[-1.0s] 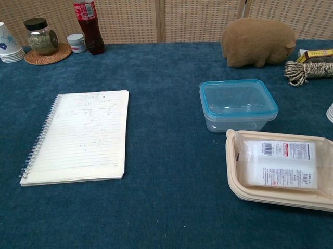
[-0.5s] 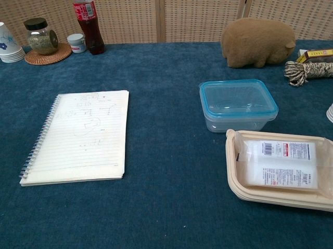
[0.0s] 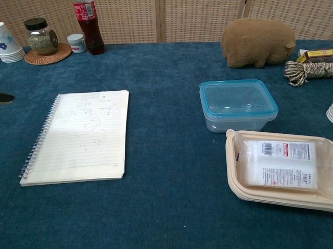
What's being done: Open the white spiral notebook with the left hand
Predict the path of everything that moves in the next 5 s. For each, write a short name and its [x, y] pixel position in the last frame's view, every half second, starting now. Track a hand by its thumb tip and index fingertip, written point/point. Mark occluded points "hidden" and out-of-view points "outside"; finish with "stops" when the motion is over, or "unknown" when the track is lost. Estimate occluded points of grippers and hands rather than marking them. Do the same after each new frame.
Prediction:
white spiral notebook: [82, 138] [82, 138] [82, 138] [82, 138] [81, 137] [78, 132] [74, 123] [58, 107] [51, 112] stops
left robot hand: [0, 165]/[14, 98] [53, 179]/[78, 116] [92, 179]/[114, 121] [105, 180]/[127, 124] [108, 177]/[127, 122] [105, 164]/[119, 109] [93, 140]/[97, 82] [25, 95]/[18, 50] outside outside outside

